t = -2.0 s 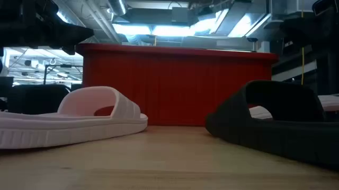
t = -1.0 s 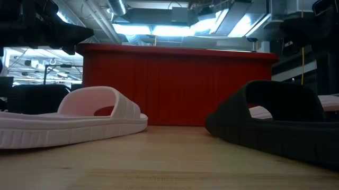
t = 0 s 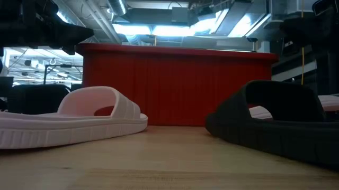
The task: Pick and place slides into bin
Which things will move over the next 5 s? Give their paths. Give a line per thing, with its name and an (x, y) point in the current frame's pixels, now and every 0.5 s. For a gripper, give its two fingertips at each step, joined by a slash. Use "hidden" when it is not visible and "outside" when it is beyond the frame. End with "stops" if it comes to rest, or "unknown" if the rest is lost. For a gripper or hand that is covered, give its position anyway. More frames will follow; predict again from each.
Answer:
robot's left gripper: (94, 33)/(94, 33) (94, 33)/(94, 33) (94, 33)/(94, 33) (94, 33)/(94, 33) (94, 33)/(94, 33) (94, 33)/(94, 33) (94, 31)/(94, 31) (88, 2)/(88, 2) (96, 11)/(96, 11) outside outside
robot's right gripper: (285, 16)/(281, 19) (285, 16)/(281, 19) (285, 16)/(281, 19) (285, 16)/(281, 19) (285, 16)/(281, 19) (285, 16)/(281, 19) (286, 15)/(282, 18) outside outside outside outside

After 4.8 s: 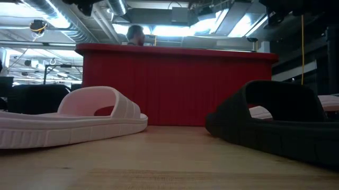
robot's left gripper: outside outside outside (86, 8)/(86, 8) (60, 29)/(60, 29) (59, 29)/(59, 29) (57, 30)/(56, 29) (57, 30)/(55, 29) (47, 43)/(44, 46) (43, 55)/(43, 61) (47, 65)/(50, 73)
robot's right gripper: outside (255, 4)/(255, 4) (257, 2)/(257, 2) (256, 5)/(255, 6) (255, 7)/(255, 7) (255, 8)/(255, 8) (257, 16)/(257, 16) stops

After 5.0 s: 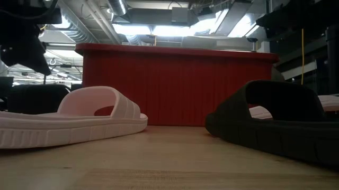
black slide sandal: (39, 103) (39, 103) (39, 103) (39, 103) (40, 103) (39, 102) (31, 95) (24, 82) (31, 62) hidden hidden
robot's left gripper: (47, 65)/(50, 73) (56, 65)/(57, 74) (61, 72)/(62, 82) (58, 77)/(60, 87) (60, 78)/(62, 88) (63, 85)/(64, 91) (56, 80)/(56, 80) (40, 66)/(40, 67) (39, 37)/(39, 37) (67, 4)/(67, 4) outside
robot's right gripper: (257, 16)/(257, 17) (257, 16)/(257, 17) (257, 16)/(257, 17) (257, 16)/(257, 17) (257, 16)/(257, 17) (257, 16)/(257, 17) (257, 17)/(257, 17) (257, 18)/(256, 18) (257, 18)/(256, 18) (257, 18)/(256, 18) (253, 4)/(253, 4)

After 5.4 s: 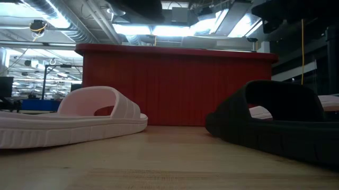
black slide sandal: (132, 3) (132, 7) (132, 7) (144, 3) (170, 2) (157, 11) (145, 30) (142, 39) (144, 39) hidden hidden
robot's left gripper: outside (125, 6)/(125, 6) outside outside outside (154, 4)/(154, 4) (136, 27)/(136, 27) (133, 28)/(133, 28) (133, 32)/(133, 32) (131, 51)/(132, 51) (131, 66)/(131, 66)
robot's right gripper: (252, 4)/(252, 5) outside outside outside outside outside outside outside outside outside outside

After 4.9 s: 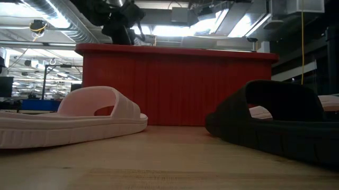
robot's left gripper: (132, 64)/(132, 64) (130, 73)/(131, 73) (134, 77)/(134, 77) (138, 90)/(138, 90) (139, 91)/(140, 91) (138, 92)/(140, 92) (138, 90)/(143, 91) (139, 89)/(145, 91) (134, 88)/(139, 91) (132, 87)/(137, 91) (146, 87)/(146, 91)
robot's right gripper: outside outside outside outside (216, 0)/(216, 0) (216, 0)/(216, 0) (216, 0)/(216, 0) (216, 0)/(216, 0) outside (215, 2)/(215, 2) (215, 2)/(215, 2)

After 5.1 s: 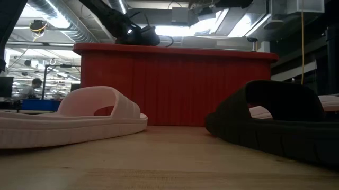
robot's left gripper: (146, 88)/(146, 92) (145, 90)/(143, 94) (143, 91)/(142, 95) (143, 97)/(142, 100) (137, 94)/(137, 94) (129, 86)/(129, 86) (123, 89)/(123, 89) (121, 90)/(121, 90) (123, 92)/(123, 92) (122, 92)/(123, 94) (126, 89)/(128, 93)

